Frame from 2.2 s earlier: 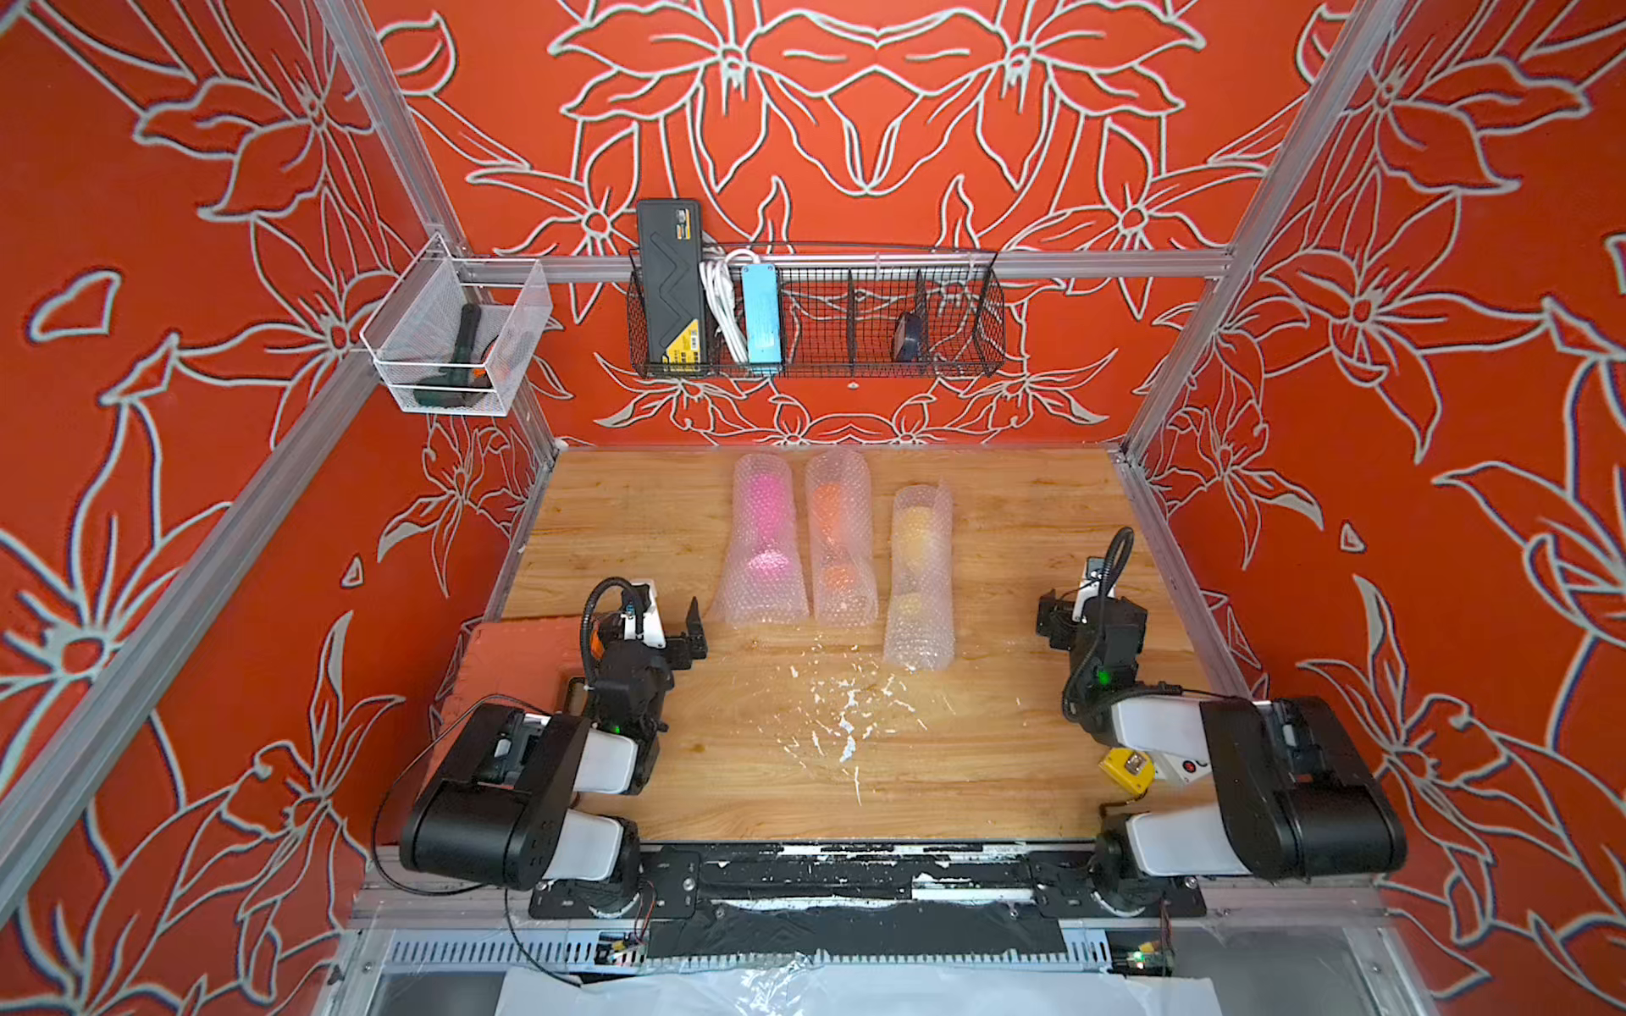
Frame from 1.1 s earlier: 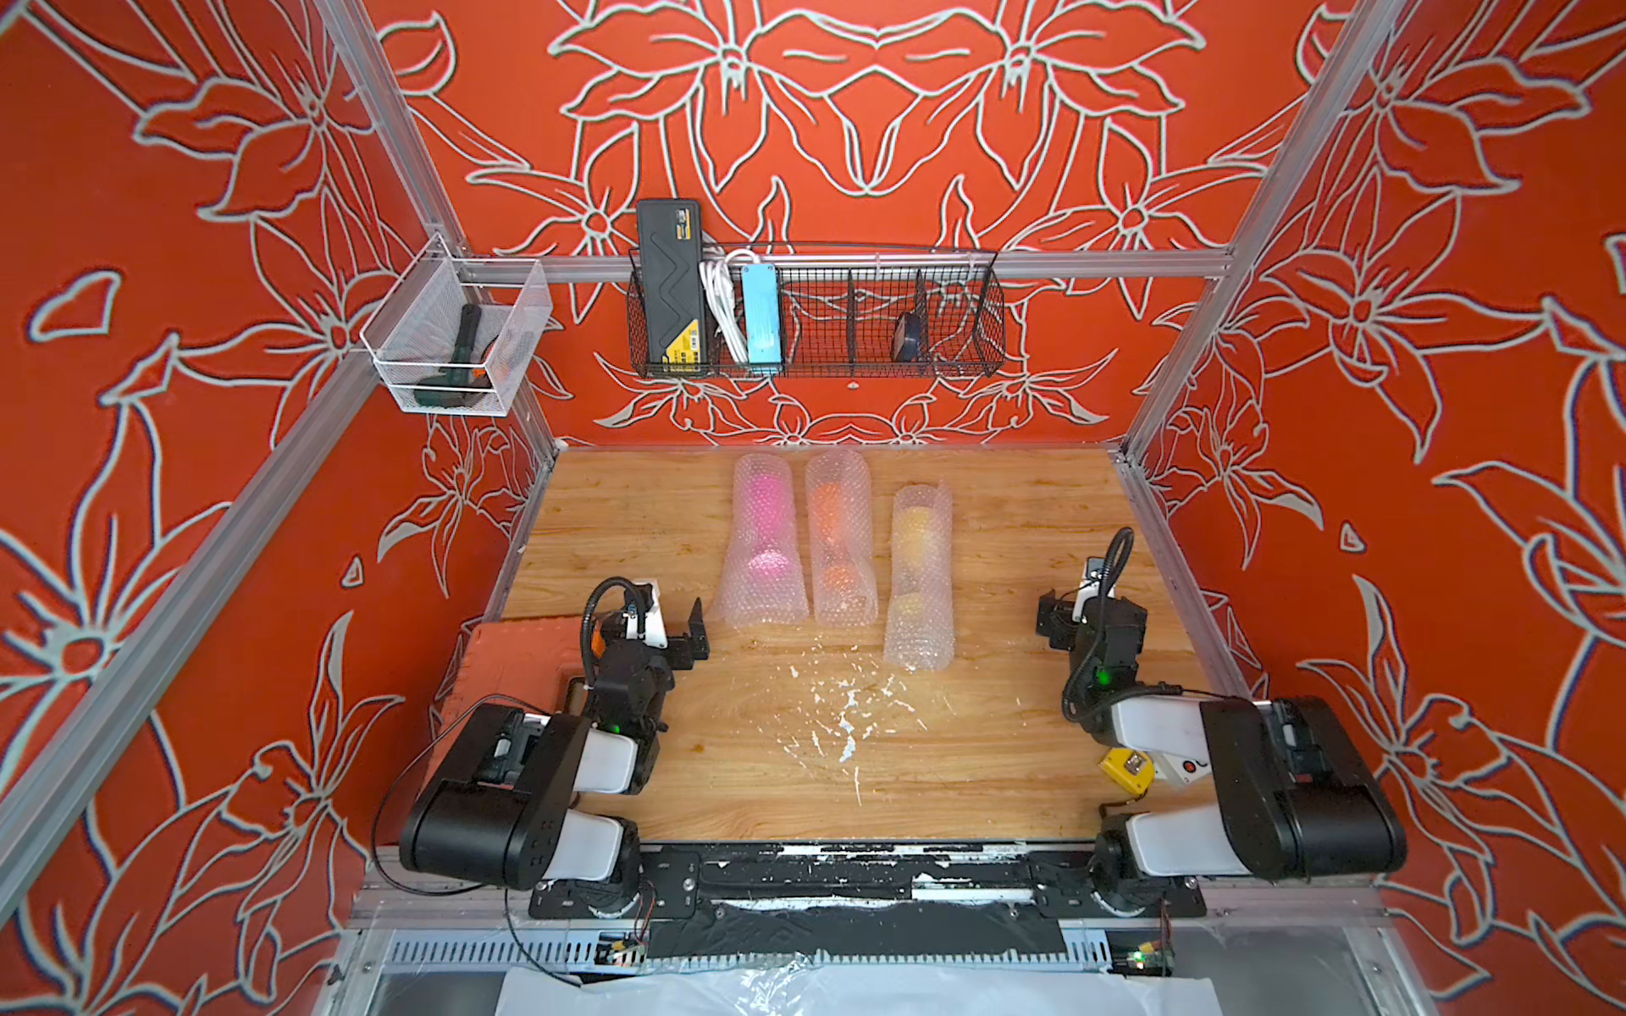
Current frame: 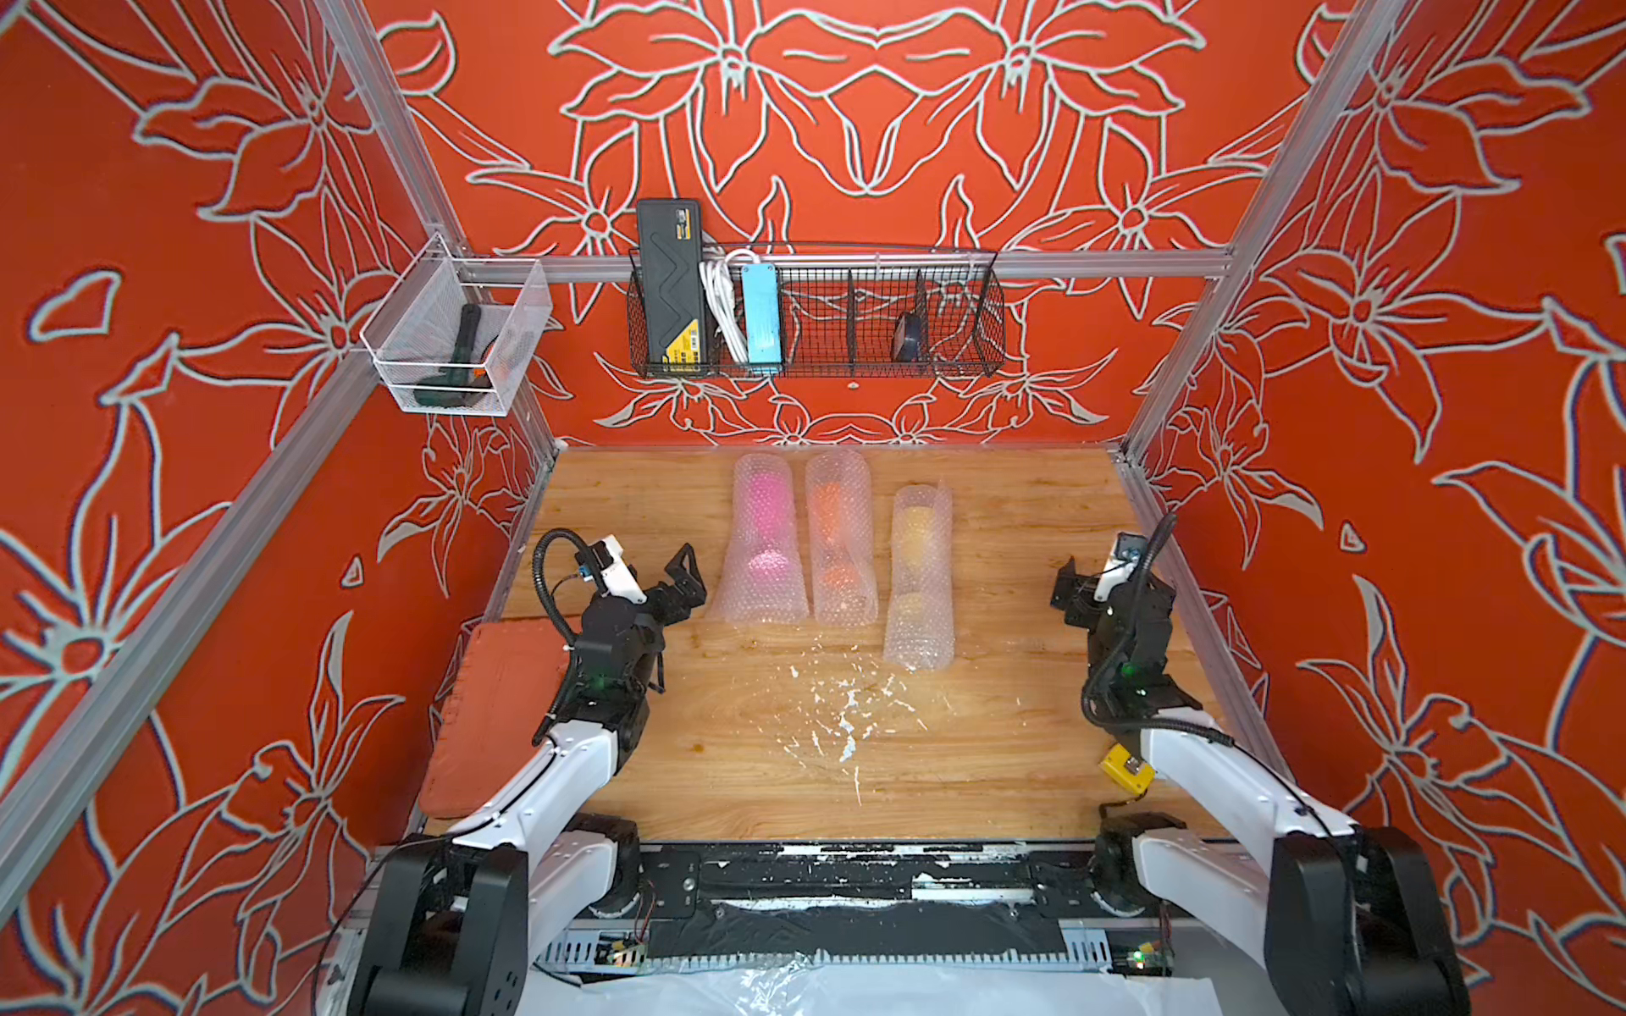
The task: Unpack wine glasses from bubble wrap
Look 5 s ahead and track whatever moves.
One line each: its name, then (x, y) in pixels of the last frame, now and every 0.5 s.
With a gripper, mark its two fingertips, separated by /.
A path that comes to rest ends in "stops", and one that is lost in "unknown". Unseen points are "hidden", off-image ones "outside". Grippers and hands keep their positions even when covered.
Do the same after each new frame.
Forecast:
yellow wine glass: (917, 559) (917, 559) (917, 559) (917, 559) (926, 559) (948, 562) (973, 566) stops
clear bubble wrap sheet: (920, 579) (920, 579) (920, 579) (920, 579) (927, 579) (951, 583) (983, 589) (985, 587) (984, 588) (979, 593) (972, 598)
left gripper: (688, 544)/(668, 564) (762, 545)/(748, 575) (813, 550)/(803, 585) (821, 554)/(810, 589) (834, 552)/(821, 589) (890, 557)/(879, 590) (968, 566)/(963, 592) (986, 584)/(975, 606) (989, 588)/(978, 607) (967, 594)/(958, 610) (950, 594)/(943, 610)
right gripper: (1060, 566)/(1077, 559) (975, 554)/(985, 570) (913, 549)/(922, 578) (902, 556)/(915, 582) (911, 563)/(925, 586) (944, 565)/(953, 587) (988, 564)/(988, 587) (995, 563)/(999, 580) (994, 563)/(1000, 578) (1001, 569)/(1006, 583) (1006, 575)/(1011, 590)

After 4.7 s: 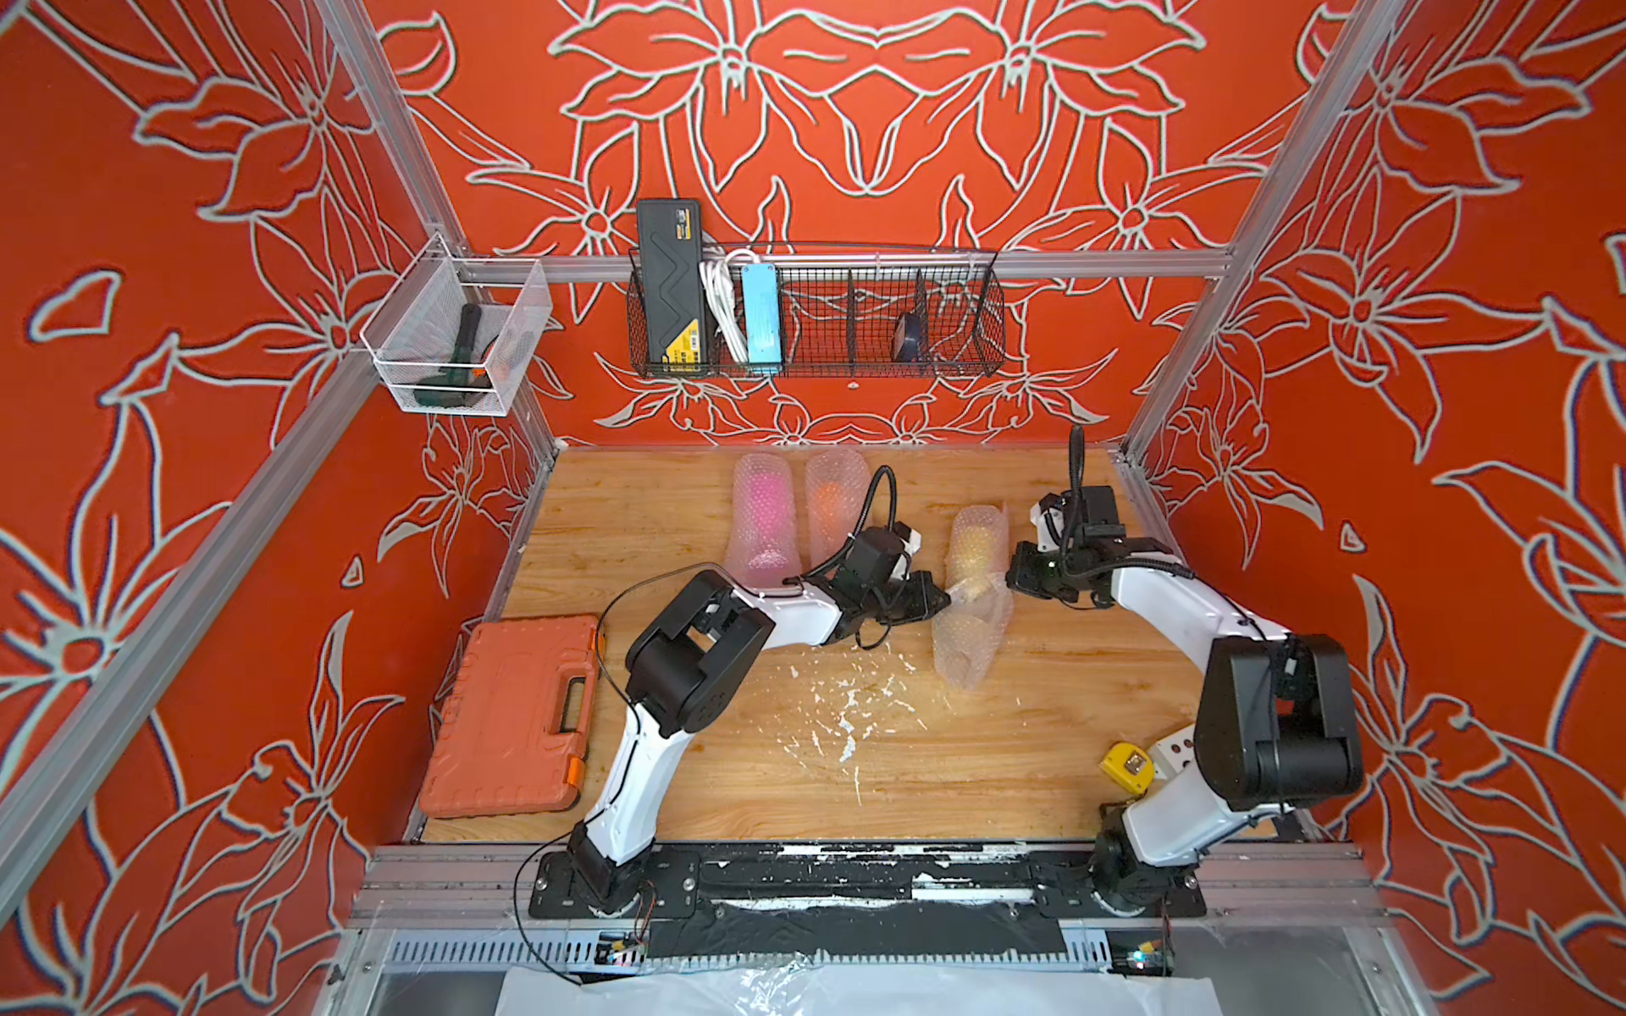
left gripper: (950, 594)/(943, 610) (950, 594)/(943, 610) (958, 592)/(950, 609) (966, 590)/(958, 608) (970, 590)/(962, 608) (972, 587)/(964, 607) (982, 576)/(975, 599) (982, 571)/(975, 595) (967, 577)/(960, 598) (954, 581)/(946, 599) (946, 580)/(938, 597)

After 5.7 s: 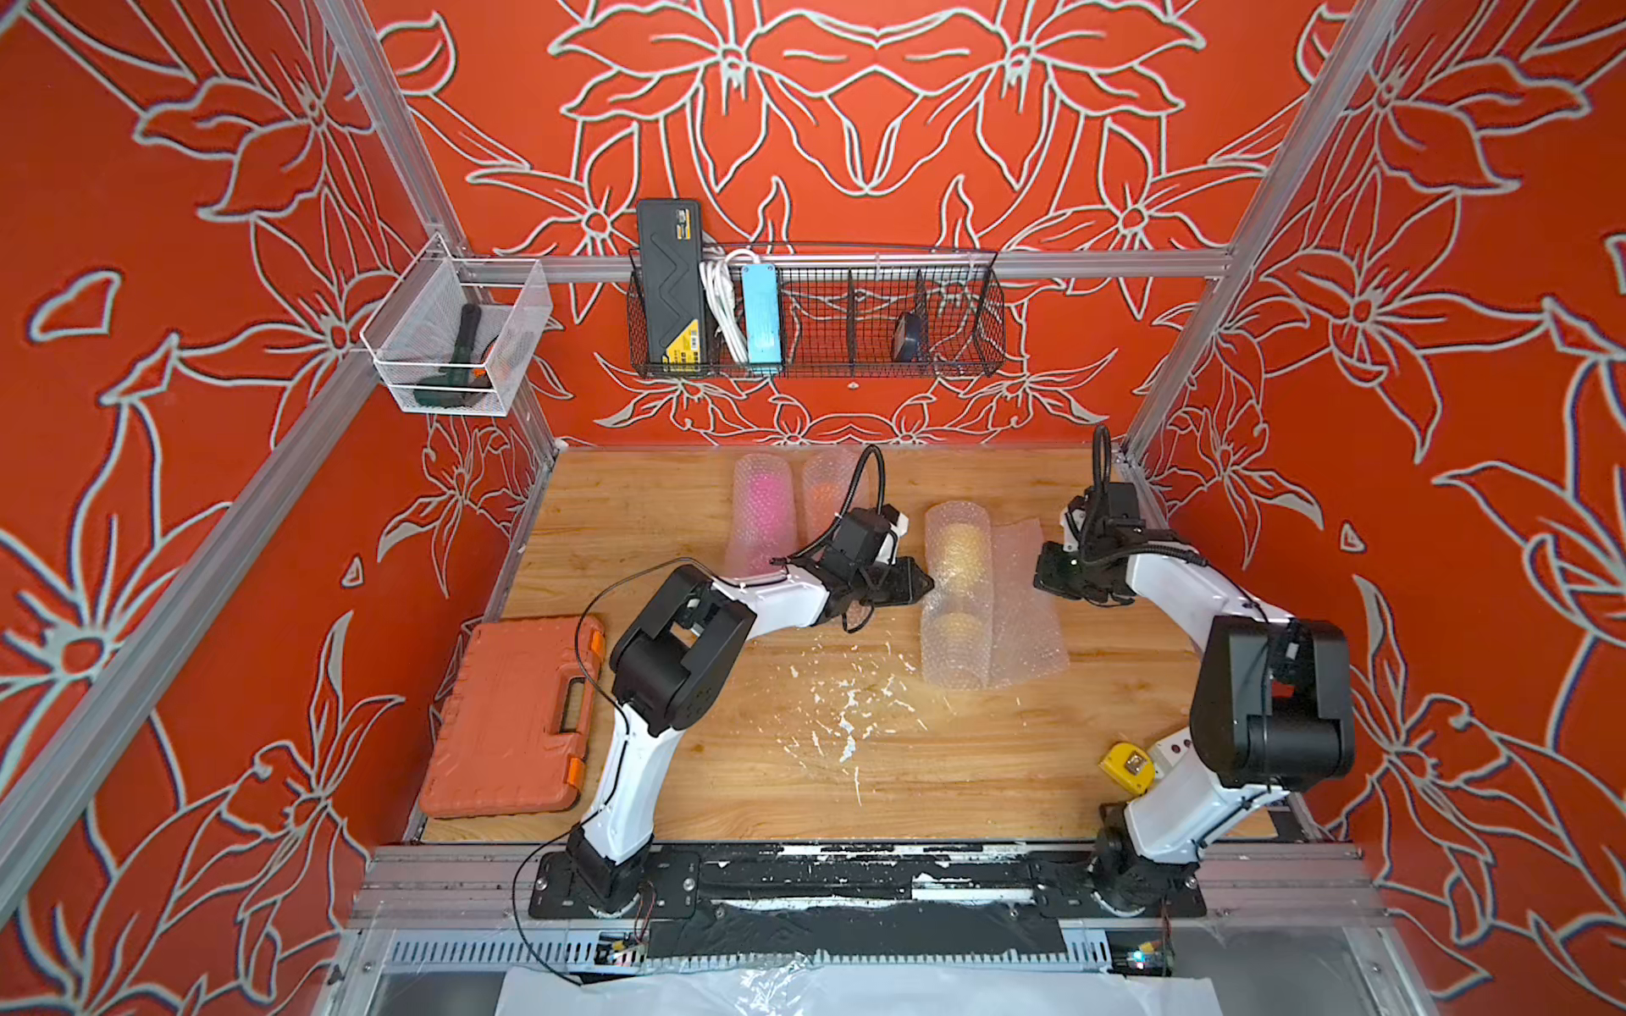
yellow wine glass: (958, 574) (986, 574) (1013, 571) (1030, 571) (1026, 571) (1026, 571) (1026, 568) stops
clear bubble wrap sheet: (988, 599) (1038, 598) (1076, 602) (1080, 605) (1069, 612) (1060, 612) (1059, 608) (1054, 598) stops
left gripper: (935, 579)/(927, 594) (974, 561)/(965, 576) (1005, 582)/(995, 595) (997, 575)/(988, 589) (988, 557)/(980, 572) (986, 582)/(978, 596) (977, 597)/(970, 610) (974, 585)/(966, 598) (973, 571)/(965, 585) (976, 566)/(968, 580) (967, 578)/(960, 590)
right gripper: (1034, 571)/(1037, 587) (1091, 555)/(1094, 568) (1129, 552)/(1134, 564) (1140, 551)/(1145, 564) (1101, 552)/(1105, 565) (1068, 573)/(1070, 588) (1081, 581)/(1082, 596) (1075, 567)/(1077, 582) (1071, 537)/(1068, 557) (1047, 499)/(1039, 529) (1017, 506)/(1024, 534)

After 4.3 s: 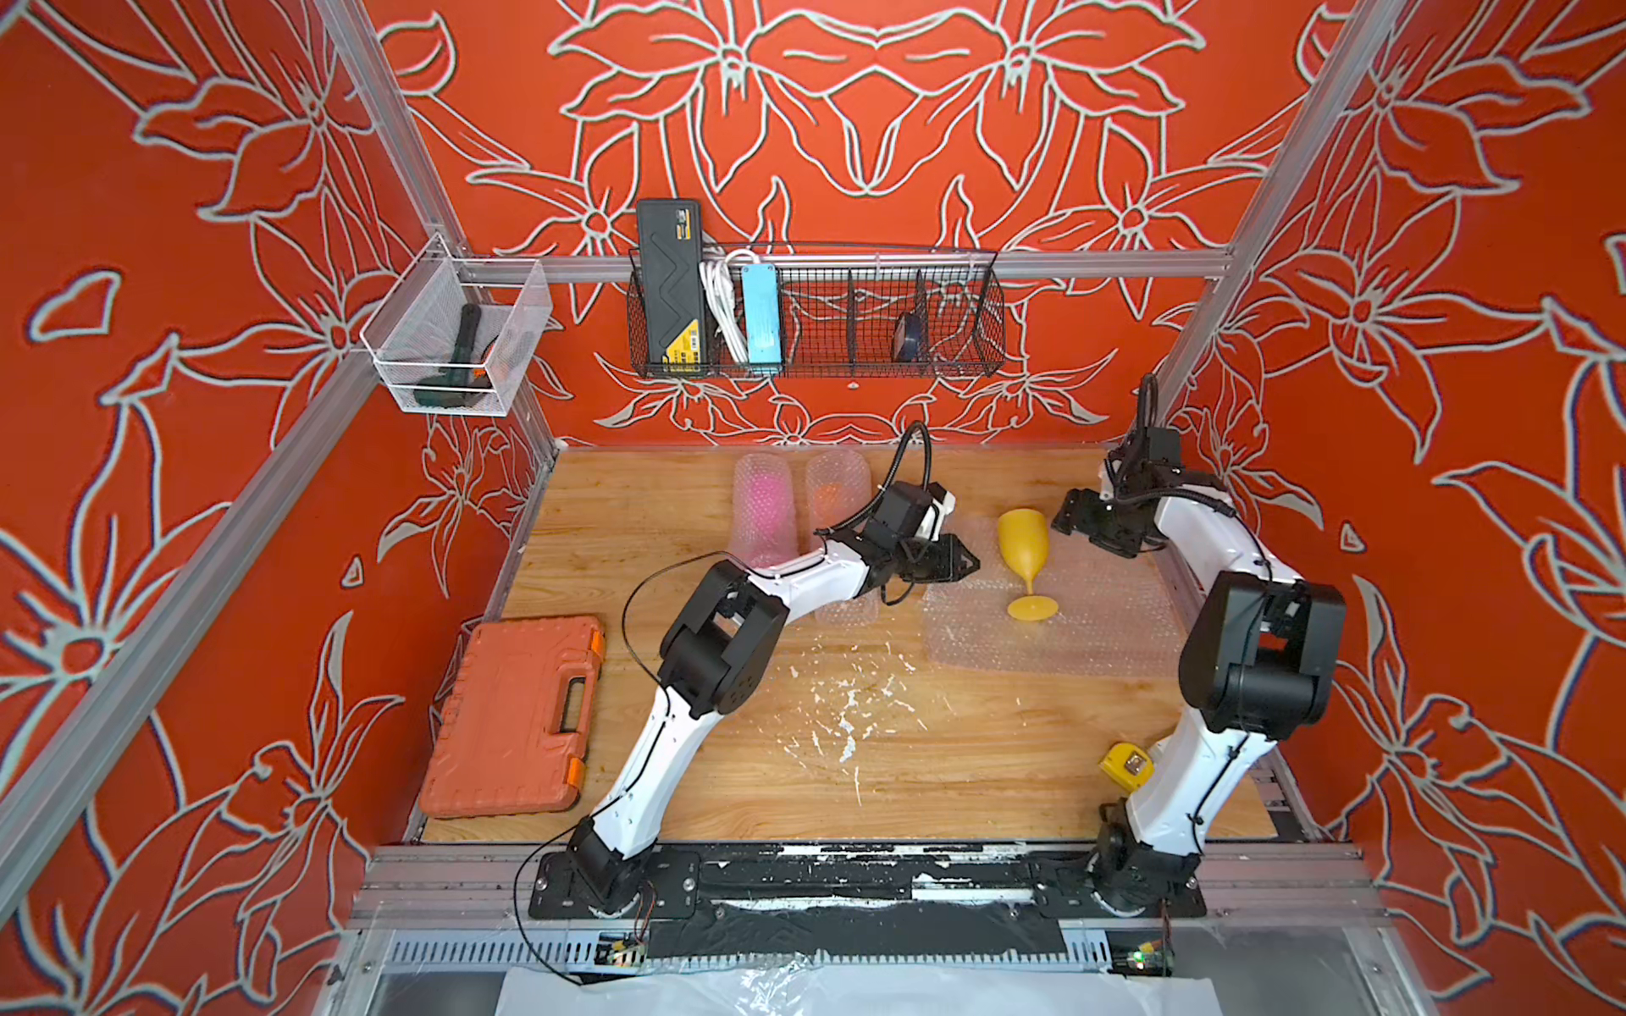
yellow wine glass: (1024, 556) (1024, 556) (1025, 556) (1027, 553) (1031, 526) (1037, 474) (1028, 456) stops
left gripper: (981, 559)/(973, 574) (968, 577)/(960, 589) (967, 579)/(959, 592) (966, 582)/(958, 594) (964, 585)/(957, 595) (959, 589)/(952, 599) (954, 589)/(948, 599) stops
right gripper: (1065, 500)/(1054, 528) (1021, 498)/(1016, 531) (1011, 518)/(1035, 538) (1004, 530)/(1050, 540) (1008, 507)/(1053, 515) (1015, 461)/(1057, 470) (1010, 453)/(1047, 460) (1005, 449)/(1038, 454) (1002, 458)/(1034, 463) (999, 468)/(1030, 473) (996, 474)/(1027, 480)

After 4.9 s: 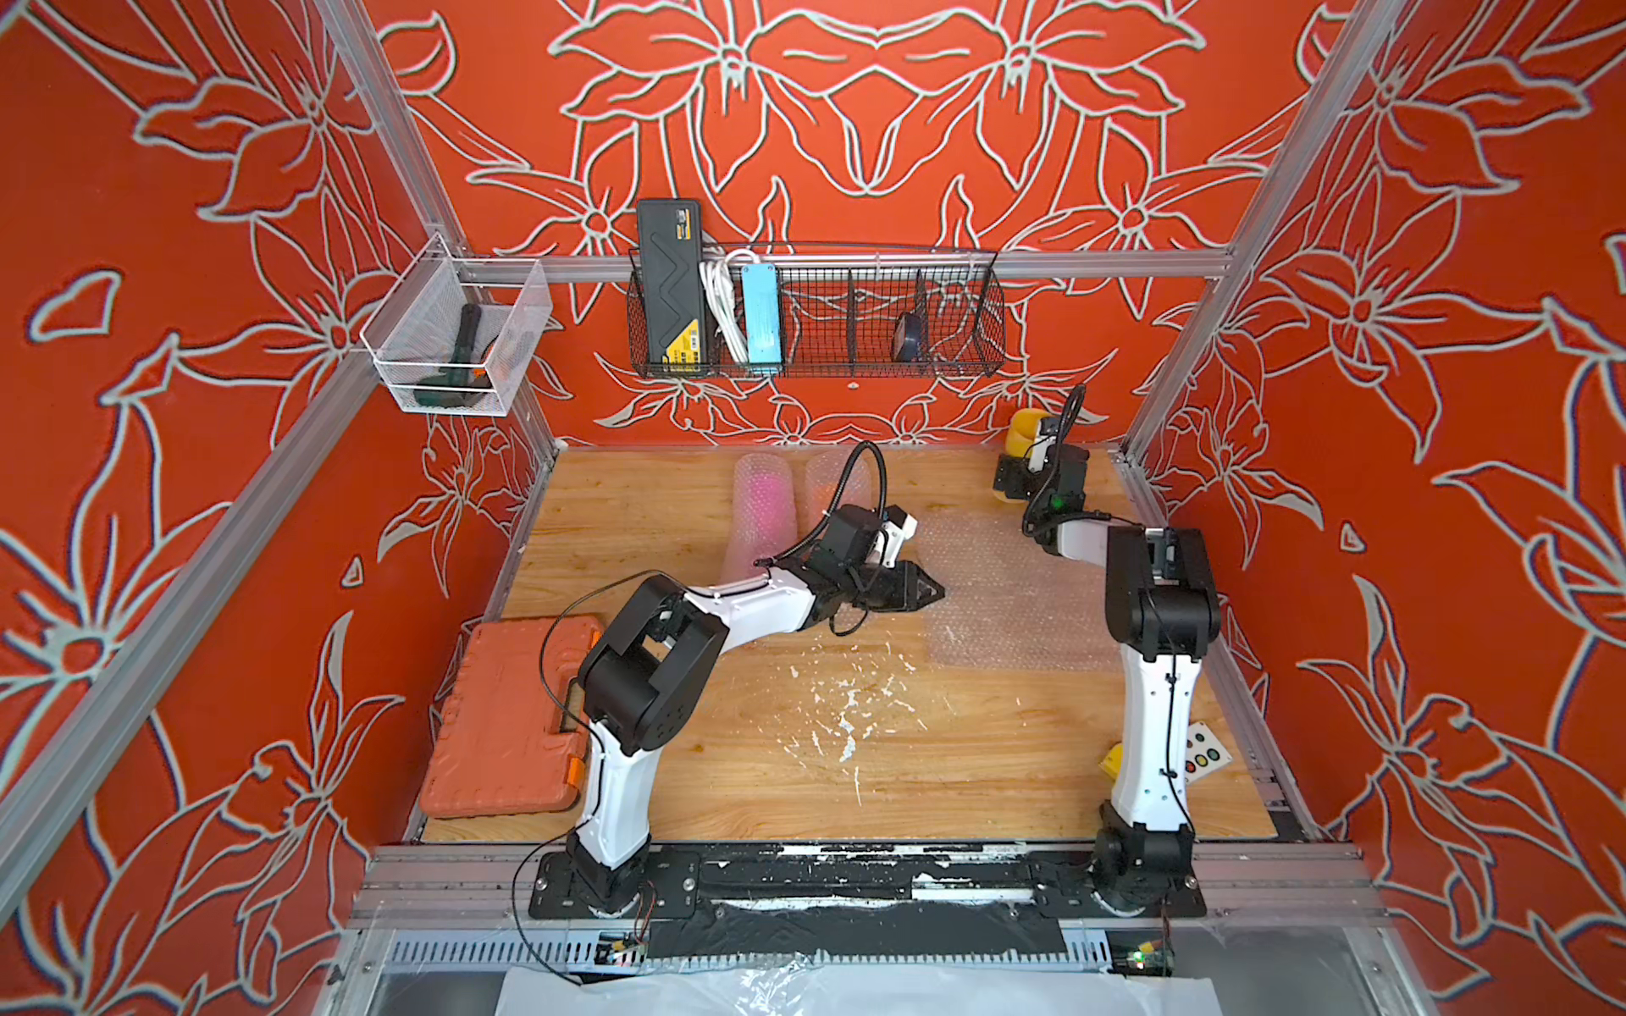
left gripper: (945, 589)/(940, 599) (945, 589)/(940, 599) (945, 589)/(940, 599) (944, 588)/(939, 598) (943, 587)/(938, 597) (926, 579)/(920, 591) (884, 561)/(877, 577) (820, 549)/(812, 565) (807, 544)/(800, 560) stops
right gripper: (996, 475)/(1026, 480) (999, 472)/(1029, 478) (999, 472)/(1029, 478) (999, 472)/(1029, 478) (999, 472)/(1031, 478) (1004, 478)/(1035, 488) (1016, 493)/(1037, 513) (947, 514)/(963, 539) (865, 520)/(880, 543) (832, 527)/(846, 548) (838, 526)/(851, 547)

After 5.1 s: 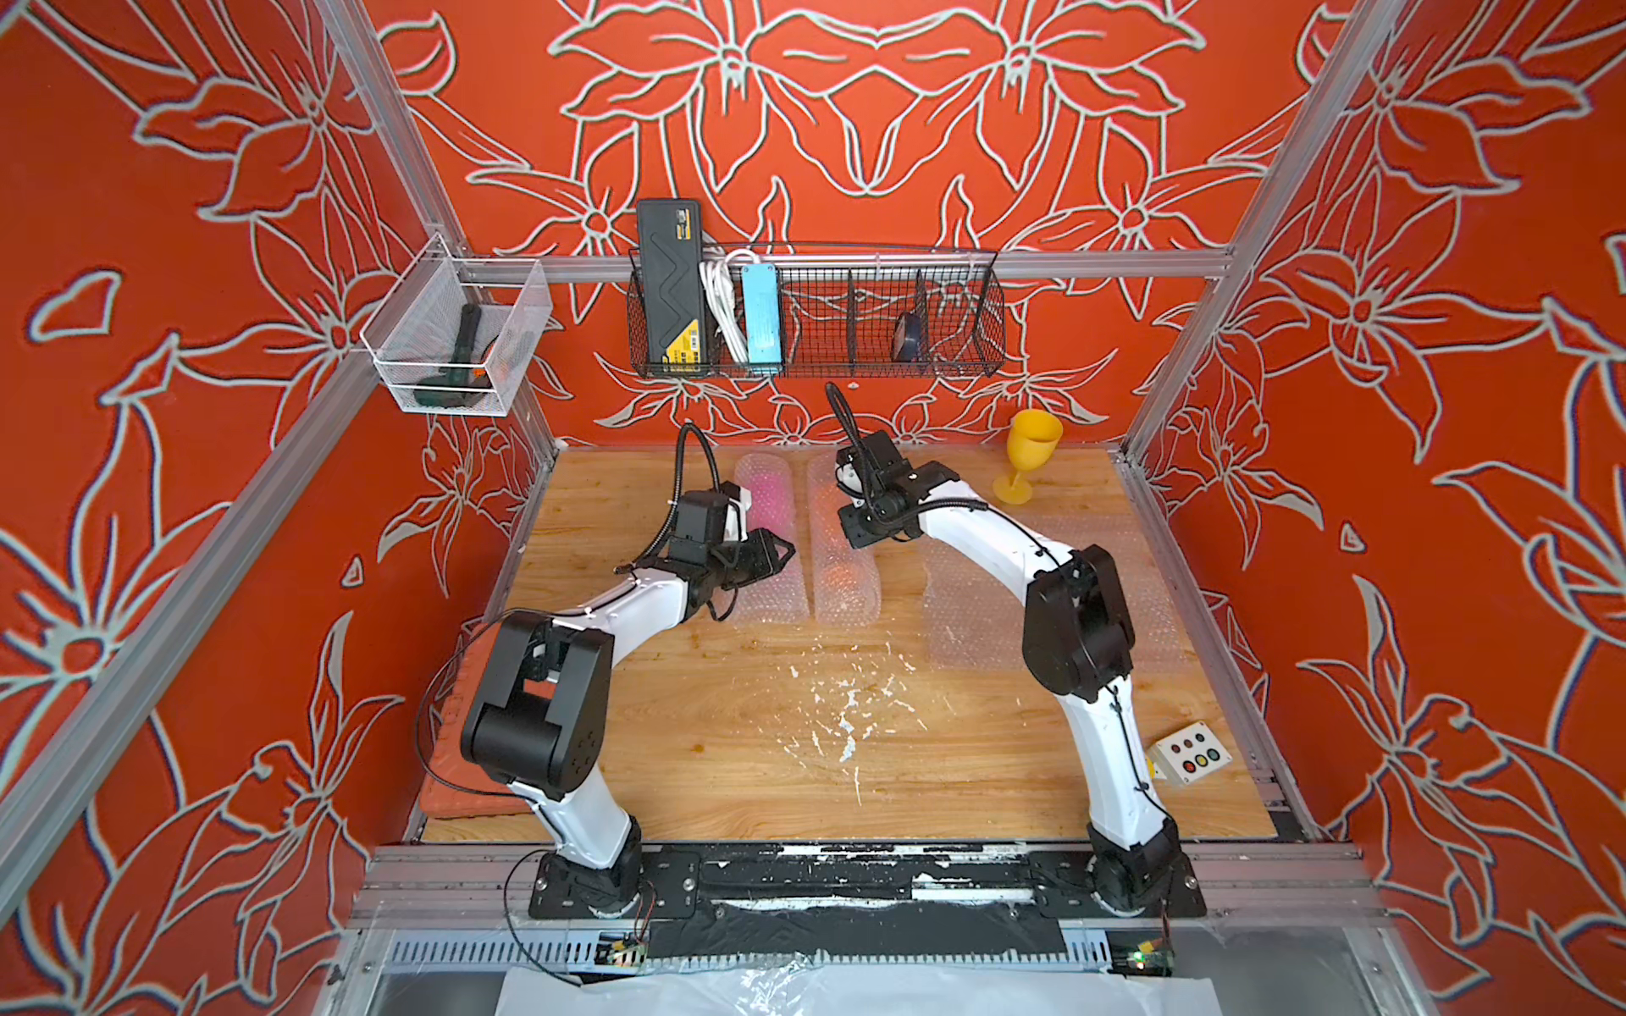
bubble-wrapped pink glass: (765, 541) (765, 541) (765, 541) (765, 541) (762, 541) (750, 538) (718, 535) (670, 539) (648, 542) stops
left gripper: (795, 546)/(788, 561) (821, 540)/(811, 557) (803, 530)/(799, 552) (794, 532)/(769, 547) (790, 541)/(758, 549) (776, 544)/(745, 549) (743, 540)/(715, 546) (702, 537)/(674, 546) (734, 546)/(715, 562) (814, 563)/(809, 589) (841, 556)/(838, 584)

